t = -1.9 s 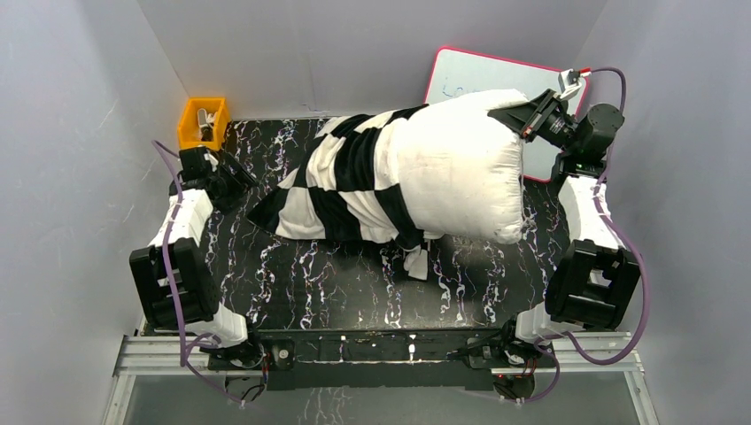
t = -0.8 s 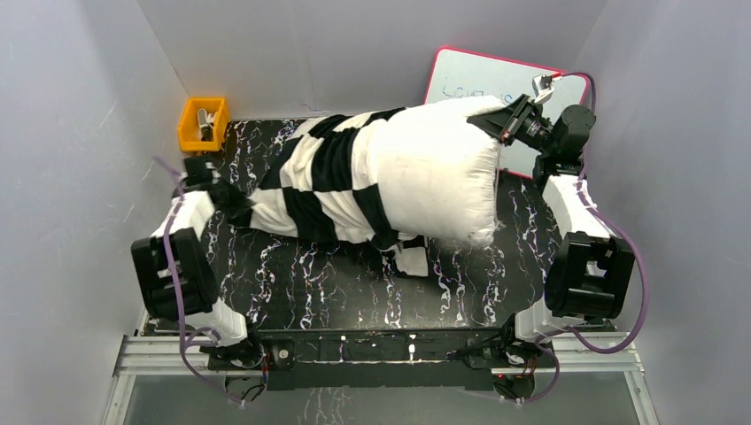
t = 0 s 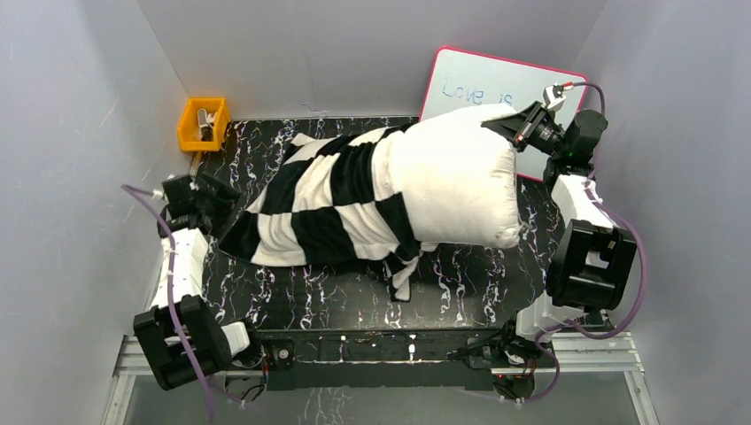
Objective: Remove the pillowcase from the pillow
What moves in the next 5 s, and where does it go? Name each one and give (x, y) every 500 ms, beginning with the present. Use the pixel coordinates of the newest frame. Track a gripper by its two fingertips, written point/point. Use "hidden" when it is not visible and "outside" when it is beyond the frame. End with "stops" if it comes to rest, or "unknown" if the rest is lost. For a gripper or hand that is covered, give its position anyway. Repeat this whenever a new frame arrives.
white pillow: (405, 186) (395, 186) (399, 187) (415, 189) (405, 188) (419, 185) (432, 183) (392, 192) (385, 197) (393, 194) (400, 190)
black-and-white checkered pillowcase: (325, 205) (318, 205) (321, 208) (334, 220) (327, 221) (344, 222) (361, 223) (321, 234) (314, 242) (317, 248) (321, 249)
robot's left gripper: (230, 219)/(243, 192) (272, 177)/(294, 160) (276, 175)/(278, 173) (254, 197)/(255, 195) (263, 191)/(280, 170) (271, 182)/(272, 181) (203, 233)/(203, 231) (301, 139)/(325, 127) (331, 155)/(359, 151) (277, 173)/(301, 168) (302, 169)/(336, 170)
robot's right gripper: (483, 124)/(483, 125) (457, 126)/(457, 127) (465, 124)/(465, 124) (483, 118)/(483, 119) (443, 125)/(443, 125) (440, 128)/(441, 128) (511, 122)/(511, 123) (443, 117)/(443, 117) (428, 133)/(429, 134) (450, 131)/(451, 132) (463, 118)/(464, 119)

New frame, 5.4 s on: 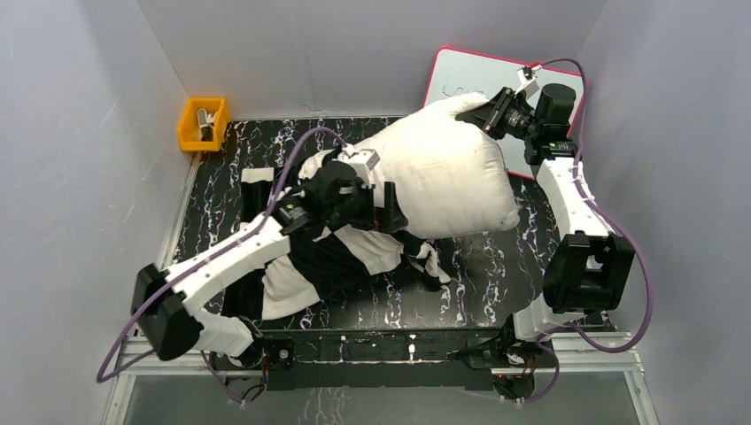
white pillow: (400, 190) (395, 191) (399, 189) (407, 186) (393, 191) (404, 186) (415, 178) (405, 178) (387, 181) (373, 174) (362, 159)
black-and-white checkered pillowcase: (320, 248) (311, 242) (309, 235) (314, 232) (309, 231) (318, 243) (327, 248) (317, 249) (297, 250) (286, 236) (283, 217)
robot's left gripper: (376, 215)/(407, 220) (351, 244)/(383, 231) (299, 285)/(329, 262) (313, 226)/(351, 222) (315, 129)/(349, 123) (300, 166)/(331, 160) (262, 185)/(293, 173) (325, 173)/(351, 187) (374, 181)/(402, 210) (421, 173)/(444, 203) (412, 136)/(433, 154)
robot's right gripper: (458, 116)/(459, 117) (460, 123)/(461, 124) (481, 118)/(481, 119) (467, 114)/(468, 114) (447, 118)/(448, 119) (449, 115)/(450, 115) (482, 90)/(483, 91) (441, 105)/(443, 106) (423, 111)/(425, 112) (423, 112)/(425, 113) (413, 93)/(415, 94)

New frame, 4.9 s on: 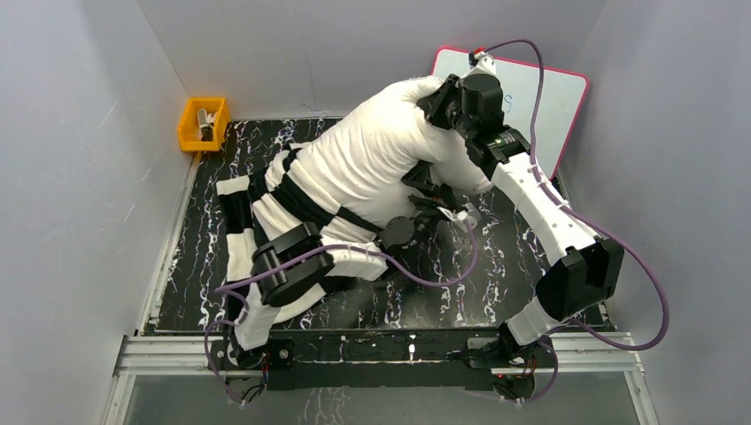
white pillow: (365, 166) (356, 149) (358, 169) (350, 174) (350, 173) (350, 172) (352, 161) (357, 136) (359, 115) (351, 107) (336, 113)
black-and-white checkered pillowcase: (286, 229) (275, 193) (264, 199) (258, 197) (258, 197) (258, 197) (273, 201) (309, 210) (333, 213) (323, 201) (328, 219)
robot's left gripper: (425, 155)/(446, 176) (404, 145)/(429, 167) (357, 130)/(400, 150) (386, 123)/(418, 159) (396, 147)/(427, 174) (410, 153)/(415, 158) (383, 137)/(385, 138) (352, 60)/(356, 61) outside outside outside
robot's right gripper: (421, 103)/(423, 104) (414, 94)/(416, 94) (413, 116)/(415, 117) (409, 122)/(411, 122) (406, 122)/(409, 122) (404, 123)/(406, 123) (402, 104)/(436, 104) (432, 128)/(456, 137) (375, 164)/(386, 163) (378, 204)/(378, 204) (380, 195)/(402, 191)

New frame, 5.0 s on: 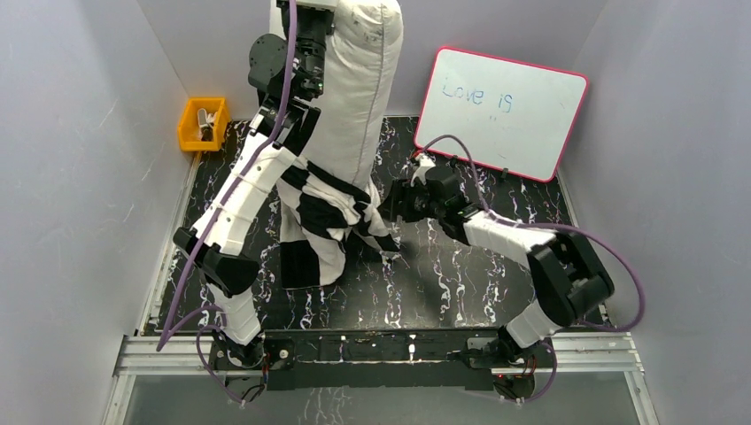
white pillow: (336, 113) (327, 103) (322, 102) (313, 110) (302, 116) (304, 108) (305, 106) (304, 113) (302, 125) (301, 137) (301, 141)
black-and-white checkered pillowcase: (329, 220) (322, 207) (317, 207) (309, 214) (308, 217) (309, 212) (314, 208) (327, 205) (345, 203) (364, 200) (375, 201)
robot's left gripper: outside outside outside outside outside outside outside outside outside (206, 29)/(209, 29) (219, 54)/(222, 55)
robot's right gripper: (375, 211)/(393, 210) (364, 187)/(385, 178) (349, 181)/(352, 180) (351, 240)/(351, 240) (344, 234)/(362, 220) (296, 263)/(314, 245) (292, 245)/(296, 241) (376, 271)/(376, 271) (453, 173)/(453, 173) (478, 168)/(480, 169) (370, 191)/(400, 185)

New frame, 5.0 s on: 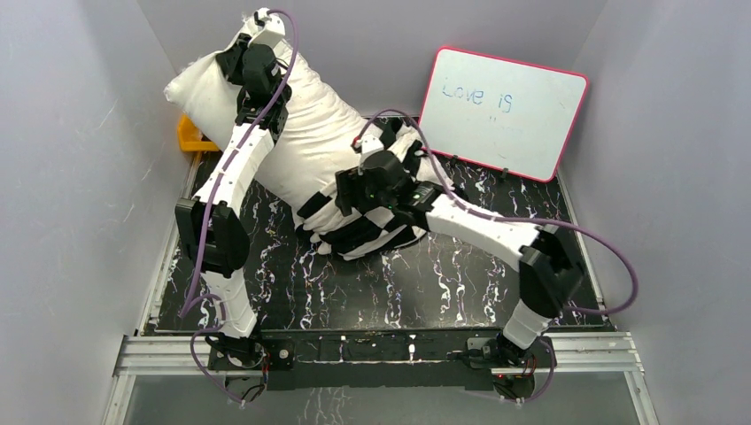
white pillow: (300, 141) (305, 139) (323, 159) (350, 194) (350, 196) (352, 194) (350, 188) (323, 169) (320, 166) (318, 163) (321, 171)
black-and-white checkered pillowcase: (374, 201) (380, 205) (409, 206) (444, 213) (445, 212) (445, 212) (448, 209) (434, 208) (438, 202) (436, 200) (436, 193)
robot's left gripper: (220, 55)/(223, 56) (222, 49)/(225, 49) (194, 40)/(196, 41) (233, 67)/(263, 81) (246, 182)/(278, 173) (276, 201)/(299, 187) (250, 166)/(252, 165) (237, 139)/(238, 137) (235, 135)/(236, 133) (229, 120)/(230, 118) (157, 116)/(157, 114)
robot's right gripper: (338, 201)/(365, 190) (361, 205)/(361, 205) (455, 221)/(455, 221) (467, 224)/(468, 224) (456, 211)/(465, 214) (453, 213)/(461, 216) (434, 195)/(464, 199) (355, 259)/(383, 238) (358, 265)/(381, 241) (381, 249)/(381, 249) (460, 210)/(460, 210)

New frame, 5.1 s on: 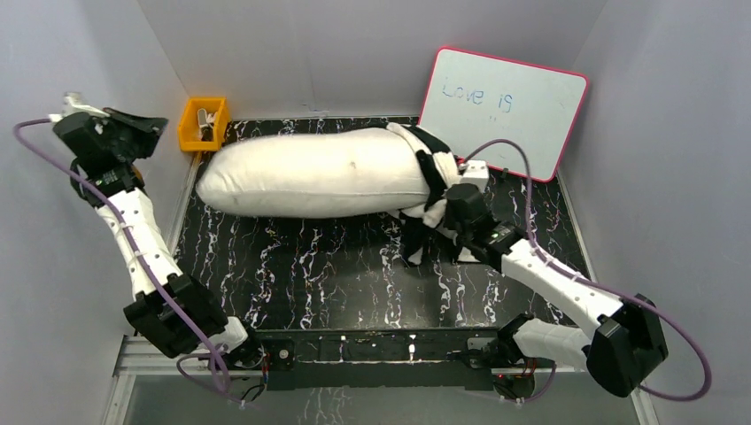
white pillow: (322, 173) (325, 222) (326, 224) (329, 226) (327, 222) (303, 216) (270, 223) (288, 225) (284, 212) (262, 205) (243, 214)
black-and-white checkered pillowcase: (437, 191) (435, 181) (441, 193) (441, 200) (442, 208) (453, 223) (486, 223) (485, 231) (486, 239) stops
robot's left gripper: (168, 119)/(168, 117) (219, 110)/(229, 99) (340, 193)/(369, 202) (353, 211)/(355, 212) (303, 205)/(305, 205) (284, 209)/(287, 209) (287, 216)/(290, 216) (314, 218)/(316, 218) (289, 173)/(292, 173) (223, 178)/(226, 177) (214, 177)/(216, 177)
robot's right gripper: (451, 208)/(451, 208) (432, 209)/(465, 208) (423, 137)/(459, 137) (409, 149)/(435, 148) (473, 185)/(473, 185) (537, 187)/(537, 187) (559, 159)/(559, 159) (490, 152)/(522, 169) (421, 159)/(455, 162) stops

